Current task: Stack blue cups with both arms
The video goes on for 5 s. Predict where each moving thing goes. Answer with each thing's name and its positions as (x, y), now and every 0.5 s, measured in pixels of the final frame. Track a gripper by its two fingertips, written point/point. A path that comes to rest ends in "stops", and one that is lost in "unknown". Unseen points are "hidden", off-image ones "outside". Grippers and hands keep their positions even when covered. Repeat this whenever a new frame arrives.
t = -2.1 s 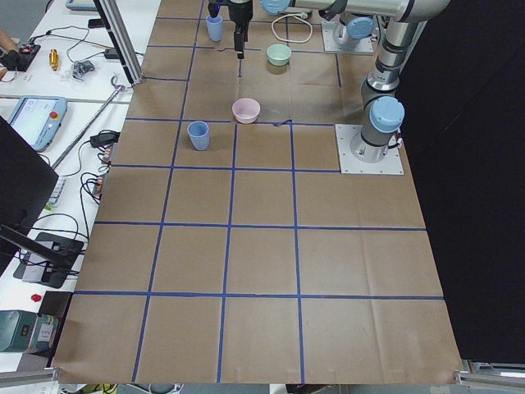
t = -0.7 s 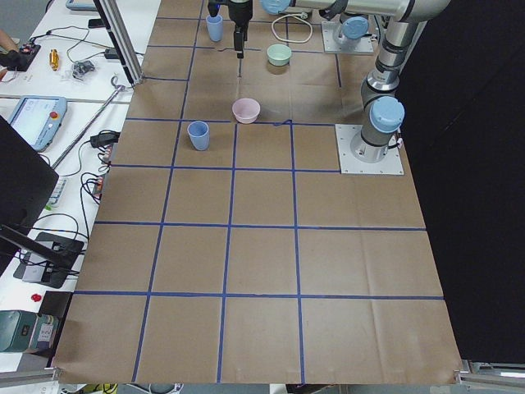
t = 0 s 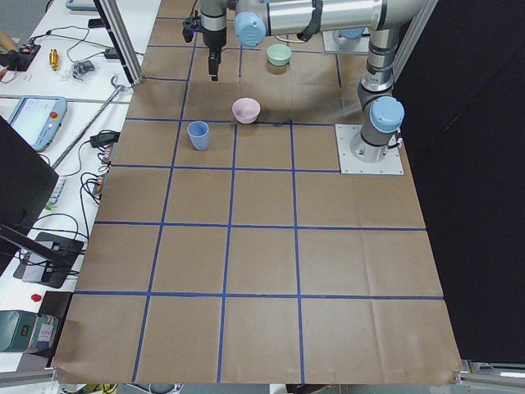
blue cup: (199, 135) (199, 135) (198, 134) (198, 130) (198, 126) (199, 113) (202, 85) (204, 75) stops
robot's left gripper: (215, 80)/(218, 64) (194, 106)/(198, 90) (199, 123)/(202, 107) (201, 127)/(203, 117) (201, 122)/(201, 121) (199, 100)/(199, 99) (201, 70)/(201, 69) (209, 66)/(210, 65) (208, 59)/(212, 50) (216, 46)/(219, 31) (232, 52)/(234, 37)
robot's right gripper: outside (214, 15)/(214, 5) (217, 24)/(217, 16) (216, 21)/(216, 19) outside outside outside outside outside outside outside

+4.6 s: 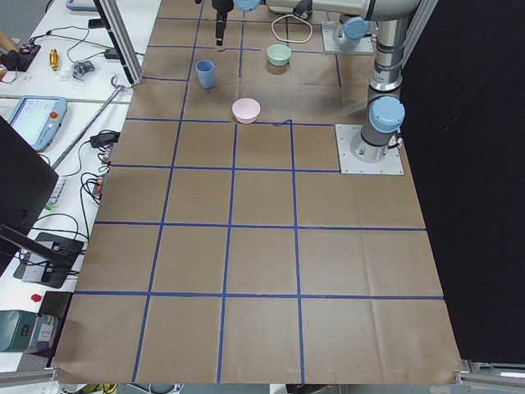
blue cup: hidden (212, 18) (210, 26) (207, 41) (203, 55) (202, 64) stops
robot's left gripper: (220, 46)/(222, 31) (235, 54)/(237, 39) (245, 56)/(245, 41) stops
robot's right gripper: outside (221, 1)/(221, 0) (210, 22)/(210, 22) (204, 40)/(205, 39) (206, 50)/(206, 49) (204, 57)/(205, 56) (201, 49)/(206, 41) (216, 17)/(221, 6) outside outside outside

